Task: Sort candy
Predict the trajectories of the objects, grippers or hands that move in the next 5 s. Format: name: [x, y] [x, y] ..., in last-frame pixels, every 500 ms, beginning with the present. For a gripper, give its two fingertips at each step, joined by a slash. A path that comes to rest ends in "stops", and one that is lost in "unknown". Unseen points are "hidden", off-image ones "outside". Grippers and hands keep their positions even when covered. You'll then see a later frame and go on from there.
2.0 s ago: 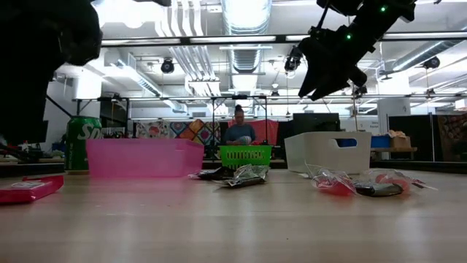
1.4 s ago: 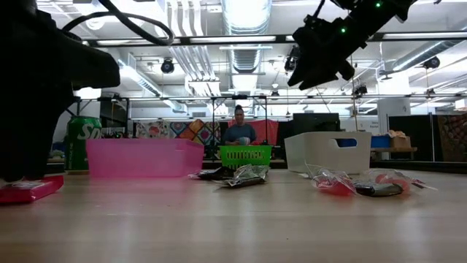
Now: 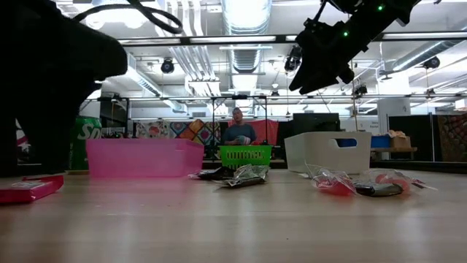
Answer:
red candy bar packet: [26, 189] [26, 190] [42, 190] [104, 120] [161, 94] [214, 97] [243, 113] [238, 139] [240, 148] [243, 154] [244, 156]
robot's left gripper: [7, 174]/[53, 173] [10, 205]/[52, 213] [49, 194]/[56, 196] [108, 132]/[110, 133] [199, 24]/[201, 22] [235, 73]/[235, 73] [245, 113]/[245, 114] [246, 135]/[246, 137] [238, 132]/[239, 136] [249, 75]/[251, 75] [244, 50]/[245, 47]
robot's right gripper: [292, 88]/[300, 91] [292, 88]/[300, 91] [291, 88]/[299, 92] [290, 80]/[297, 85] [288, 55]/[292, 66] [295, 38]/[296, 52] [306, 24]/[304, 43] [304, 37]/[303, 54] [302, 36]/[304, 56] [332, 107]/[341, 116] [328, 147]/[336, 147]

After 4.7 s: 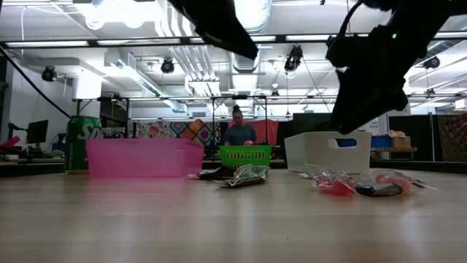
small silver-ended chocolate bar: [314, 176] [314, 176] [314, 176] [311, 177] [309, 178] [306, 179] [307, 179] [309, 178] [308, 176] [306, 169] [298, 144]
robot's left gripper: [253, 56]/[254, 53] [227, 56]/[228, 53] [197, 36]/[199, 28] [201, 43]/[205, 37] [244, 78]/[250, 77] [279, 129]/[279, 129] [298, 157]/[298, 157] [297, 178]/[297, 178] [295, 181]/[295, 181] [295, 181]/[295, 181] [290, 164]/[290, 164]
robot's right gripper: [332, 127]/[342, 131] [326, 148]/[331, 147] [317, 162]/[317, 162] [325, 172]/[325, 172] [321, 161]/[321, 161] [355, 139]/[355, 139] [352, 156]/[352, 156] [341, 153]/[348, 159] [319, 163]/[332, 174] [305, 162]/[310, 167] [303, 149]/[304, 150]

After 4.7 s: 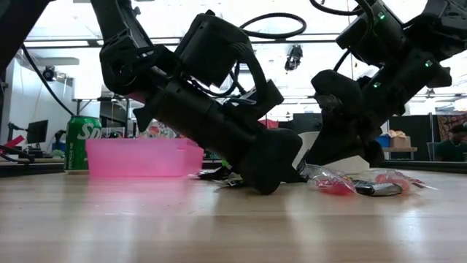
small silver-ended chocolate bar: [304, 169] [295, 128] [319, 99] hidden hidden hidden hidden hidden hidden hidden hidden
robot's left gripper: [296, 178]/[296, 178] [282, 131]/[282, 131] [240, 57]/[240, 57] [228, 55]/[228, 55] [210, 79]/[210, 79] [113, 111]/[113, 111] outside outside outside outside outside
robot's right gripper: [307, 163]/[307, 164] [298, 123]/[299, 124] [320, 89]/[321, 89] [332, 115]/[336, 113] [319, 110]/[326, 107] [299, 93]/[305, 93] [288, 84]/[293, 86] [282, 80]/[287, 82] stops

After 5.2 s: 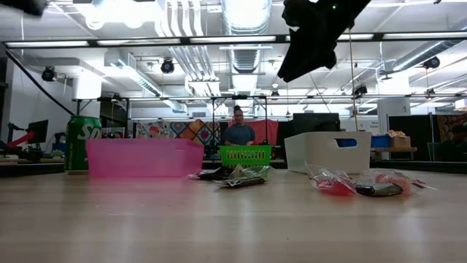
orange wrapped lollipop: hidden [86, 38] [143, 88] hidden hidden hidden hidden hidden hidden hidden hidden
robot's left gripper: outside [107, 17]/[107, 17] [143, 87]/[143, 87] [149, 112]/[149, 112] [156, 109]/[162, 113] [202, 82]/[204, 80] [248, 121]/[255, 121] [237, 162]/[248, 168] [223, 177]/[232, 184] [225, 160]/[234, 165] [222, 178]/[230, 186]
robot's right gripper: [281, 76]/[286, 79] [295, 68]/[298, 74] [314, 47]/[313, 57] [315, 46]/[316, 57] [316, 54]/[319, 65] [327, 88]/[324, 94] [320, 88]/[315, 95] [321, 85]/[314, 92] [320, 85]/[314, 92] [319, 82]/[313, 90] [316, 78]/[310, 86]

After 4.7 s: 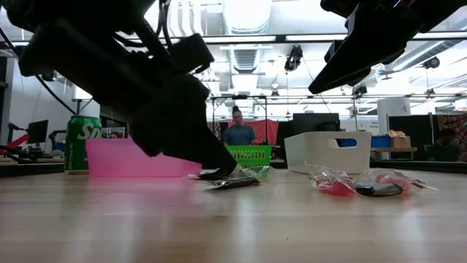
brown wrapped chocolate bar: [236, 183] [235, 181] [238, 171] [258, 131] [274, 103] [281, 97] [291, 92] [308, 111] [321, 133] hidden hidden
robot's left gripper: [224, 159]/[232, 164] [221, 186]/[230, 194] [224, 191]/[224, 192] [248, 135]/[248, 136] [261, 112]/[261, 112] [262, 110]/[263, 110] [236, 108]/[242, 113] [214, 95]/[219, 99] [200, 108]/[204, 114] [215, 102]/[221, 105] [249, 142]/[256, 148]
robot's right gripper: [318, 82]/[312, 89] [315, 79]/[309, 87] [313, 79]/[308, 87] [285, 69]/[282, 77] [282, 98]/[279, 102] [277, 96]/[277, 96] [288, 81]/[288, 81] [315, 109]/[316, 108] [315, 126]/[321, 124] [281, 80]/[285, 83] [286, 59]/[287, 66]

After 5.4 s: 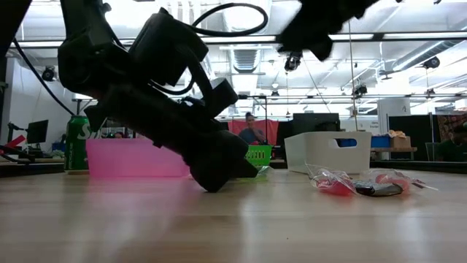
green lollipop in clear wrapper: [252, 174] [253, 152] [241, 126] [185, 115] [155, 136] hidden hidden hidden hidden hidden hidden
robot's left gripper: [246, 167]/[253, 174] [247, 171]/[247, 172] [241, 105]/[241, 105] [181, 109]/[181, 109] [159, 131]/[160, 133] [158, 121]/[161, 124] [176, 71]/[177, 67] stops
robot's right gripper: [278, 42]/[279, 50] outside outside [314, 71]/[314, 72] [305, 76]/[305, 76] [342, 73]/[342, 73] [444, 97]/[444, 97] [432, 120]/[432, 120] [426, 143]/[426, 143] [403, 117]/[403, 117] [390, 115]/[390, 115]

